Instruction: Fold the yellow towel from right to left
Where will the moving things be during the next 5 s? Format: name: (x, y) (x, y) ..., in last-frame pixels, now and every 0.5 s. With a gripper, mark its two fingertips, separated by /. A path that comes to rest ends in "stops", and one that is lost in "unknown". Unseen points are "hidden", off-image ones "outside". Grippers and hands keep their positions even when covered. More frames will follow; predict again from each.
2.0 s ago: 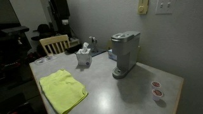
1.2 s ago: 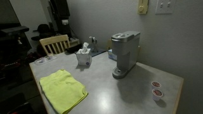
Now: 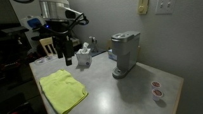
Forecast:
gripper: (70, 64)/(61, 58) (66, 72)/(59, 64) (63, 81)/(57, 71) (64, 90)/(58, 79) (64, 95)/(58, 84) (74, 97)/(65, 86) (79, 98)/(70, 87) (80, 100)/(69, 89) (80, 104)/(68, 93) (73, 107)/(61, 95) (71, 113)/(60, 100)

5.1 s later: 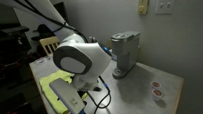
gripper: (71, 113)/(60, 100) (74, 112)/(62, 99) (77, 105)/(67, 94) (77, 102)/(66, 93) (82, 104)/(70, 96) (81, 105)/(71, 96) (82, 104)/(72, 95) (81, 104)/(72, 94) (80, 103)/(73, 95) (79, 102)/(76, 99) (77, 101)/(76, 100)

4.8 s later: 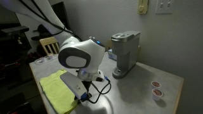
yellow towel: (63, 91) (62, 90) (62, 90) (61, 89) (61, 86) (60, 84) (58, 83) (57, 82) (56, 82) (56, 81) (56, 80)
gripper: (79, 102)/(76, 99) (77, 100)/(76, 100) (77, 98)/(76, 98) (78, 94)/(78, 93) (77, 88)/(76, 88) (75, 82)/(75, 81) (68, 78)/(68, 78) (62, 75)/(62, 74) (56, 73)/(55, 72) (53, 71)/(53, 70) (52, 68)/(52, 68)

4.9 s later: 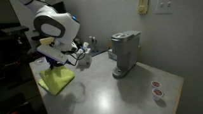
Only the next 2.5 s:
gripper: (52, 69)/(52, 69) (52, 67)/(52, 66) (53, 69)/(53, 69) (56, 73)/(53, 71) (59, 73)/(51, 69) (58, 70)/(48, 63)

